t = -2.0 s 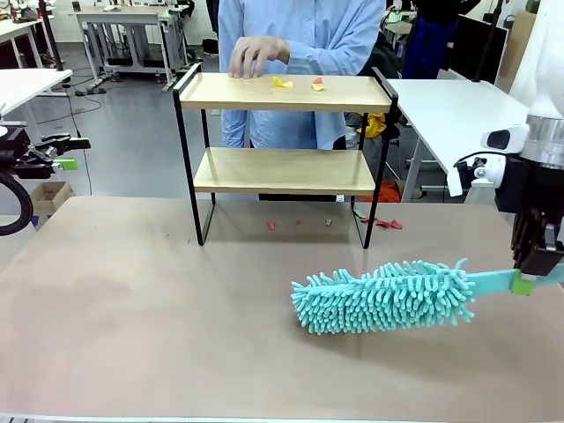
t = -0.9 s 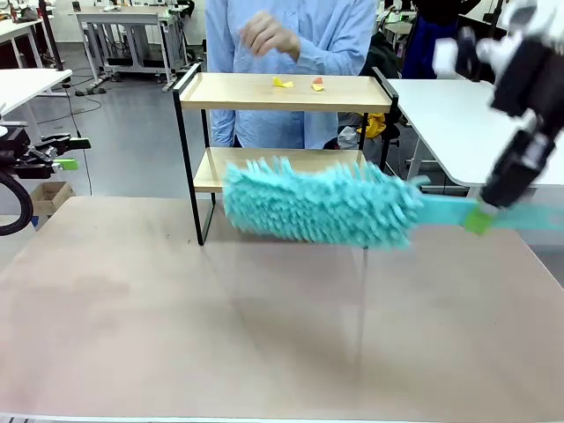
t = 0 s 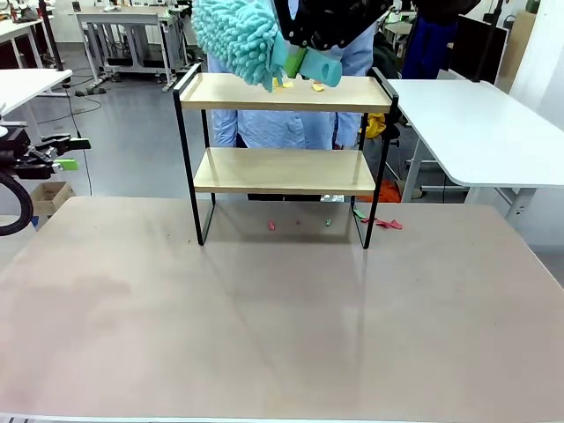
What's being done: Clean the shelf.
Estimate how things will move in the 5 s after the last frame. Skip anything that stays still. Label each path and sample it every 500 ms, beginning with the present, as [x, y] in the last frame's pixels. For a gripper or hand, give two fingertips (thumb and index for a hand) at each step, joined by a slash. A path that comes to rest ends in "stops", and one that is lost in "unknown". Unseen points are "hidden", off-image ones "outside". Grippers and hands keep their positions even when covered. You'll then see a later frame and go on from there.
turquoise microfiber duster: [254, 41] [256, 41] [259, 29] [217, 45] [204, 50] [204, 72] [206, 71] [256, 69] [333, 83] [374, 81] [381, 80]
folded yellow paper scrap: [282, 83] [282, 83] [282, 83] [282, 83] [282, 83] [282, 83] [282, 83] [284, 83] hidden [392, 187] [377, 234]
small yellow paper scrap: [317, 87] [317, 87] [317, 87] [317, 87] [317, 87] [317, 87] [317, 87] [317, 87] hidden [420, 194] [425, 207]
light red paper scrap: [317, 80] [317, 80] [317, 80] [317, 80] [317, 80] [317, 80] [317, 80] [317, 80] hidden hidden [383, 221]
robot's right gripper: [296, 76]/[286, 75] [296, 74]/[286, 74] [272, 52]/[263, 52] [208, 64]/[200, 63] [200, 72]/[192, 71] [198, 94]/[191, 93] [205, 93]/[197, 91] [258, 93]/[251, 91] [340, 118]/[332, 117] [397, 121]/[389, 119] [391, 122]/[383, 120]

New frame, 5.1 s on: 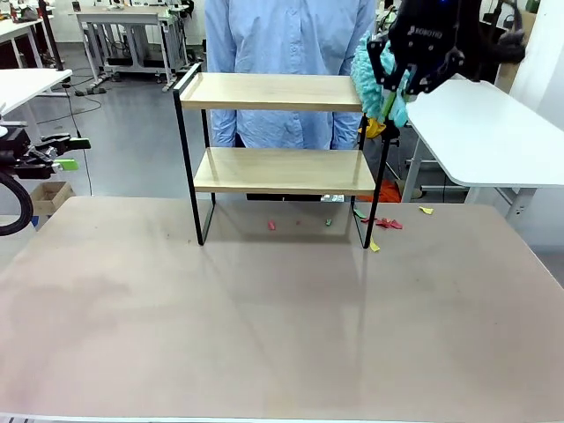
turquoise microfiber duster: [381, 79] [333, 54] [330, 180] [391, 278] [397, 296] [396, 295] [396, 295] [396, 295] [395, 295] [393, 294] [332, 265]
hand on the left: outside outside outside outside outside outside [284, 176]/[279, 188] [283, 190]/[279, 203] [283, 193]/[279, 206] [283, 193]/[279, 206] [280, 174]/[275, 186]
robot's right gripper: [392, 112]/[384, 111] [381, 98]/[375, 97] [431, 187]/[429, 190] [492, 282]/[491, 285] [496, 304]/[494, 307] [496, 302]/[495, 306] [496, 302]/[495, 306] [496, 302]/[495, 306] [496, 302]/[495, 306] [496, 302]/[495, 306] [411, 290]/[407, 292]

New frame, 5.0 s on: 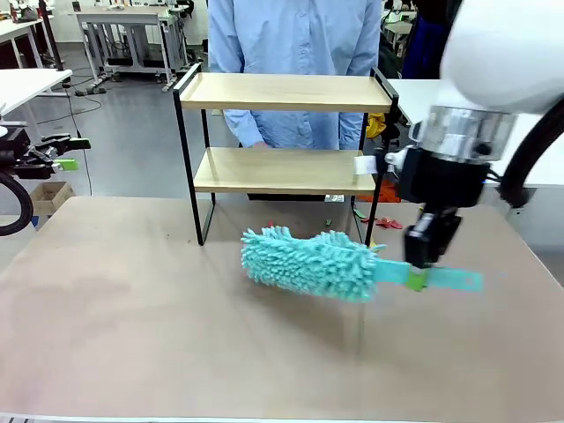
turquoise microfiber duster: [332, 265] [274, 261] [256, 259] [245, 253] [231, 243] [222, 236] [226, 234] [241, 232] [260, 229] [280, 226] [318, 227]
robot's right gripper: [411, 290]/[407, 292] [310, 301]/[303, 303] [291, 299]/[285, 301] [269, 292]/[262, 293] [242, 284]/[236, 284] [214, 276]/[208, 275] [214, 269]/[208, 268] [218, 278]/[212, 277] [221, 277]/[215, 276] [260, 266]/[255, 265] [305, 270]/[300, 269]

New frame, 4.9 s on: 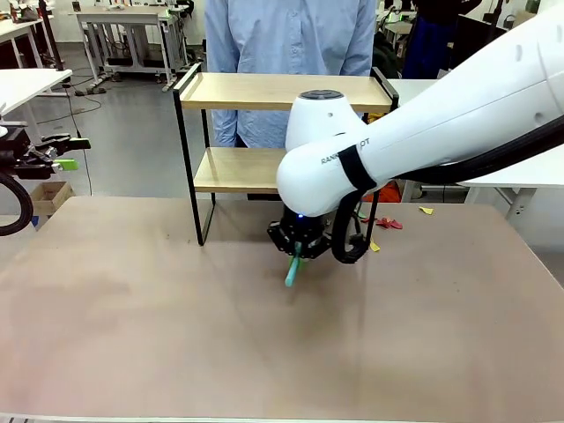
turquoise microfiber duster: [311, 227] [345, 227] [352, 229] [350, 229] [337, 233] [328, 236] [373, 242] [416, 221] [418, 224] [417, 223] [412, 216]
robot's right gripper: [297, 270]/[292, 269] [339, 271]/[333, 270] [358, 273]/[352, 272] [354, 271]/[348, 270] [357, 272]/[350, 272] [372, 268]/[366, 269] [450, 257]/[445, 258] [521, 245]/[518, 246] stops

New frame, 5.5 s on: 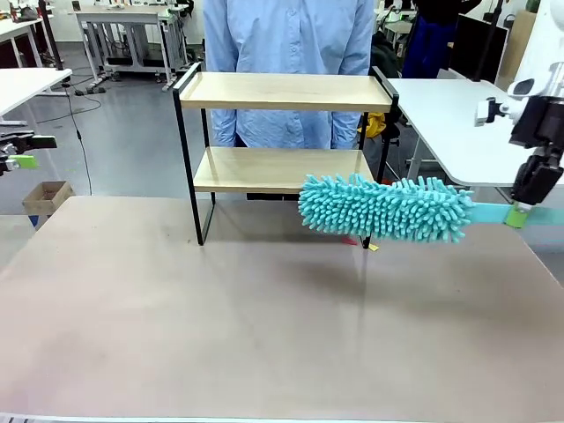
turquoise microfiber duster: [407, 210] [372, 208] [353, 202] stops
robot's left gripper: [33, 164]/[53, 144] [30, 168]/[51, 150] [56, 184]/[79, 171] [56, 185]/[80, 172] [110, 200]/[136, 175] [175, 186]/[183, 162] [229, 210]/[232, 185] [258, 225]/[257, 199] [277, 222]/[271, 197] [291, 218]/[284, 197] [301, 208]/[300, 206]
robot's right gripper: [500, 227]/[502, 228] [452, 223]/[455, 225] [454, 205]/[458, 207] [451, 211]/[454, 213] stops

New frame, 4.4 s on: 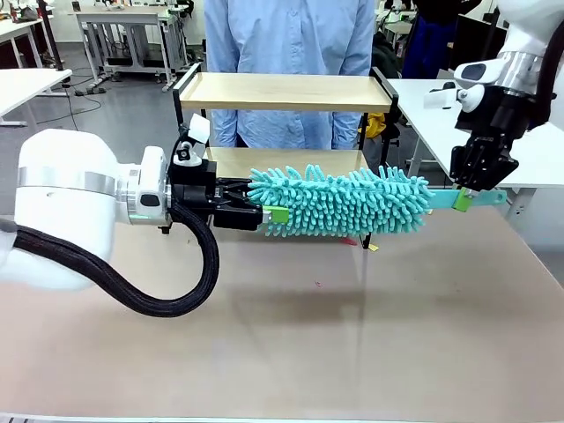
turquoise microfiber duster: [352, 201] [352, 201] [352, 202] [353, 203] [353, 205] [353, 206] [322, 151] [282, 81] [172, 4] [70, 28] [90, 78]
robot's left gripper: [287, 218]/[280, 195] [301, 211]/[299, 204] [301, 210]/[299, 203] [297, 209]/[296, 205] [297, 211]/[296, 207] [298, 211]/[296, 207] [292, 201]/[291, 198] [216, 83]/[215, 82] [107, 5]/[104, 8] [28, 29]/[20, 31] [51, 89]/[43, 90]
robot's right gripper: [451, 210]/[455, 212] [451, 210]/[455, 212] [451, 210]/[455, 212] [444, 206]/[460, 214] [450, 169]/[473, 179] [523, 84]/[538, 93] [538, 77]/[548, 86] stops

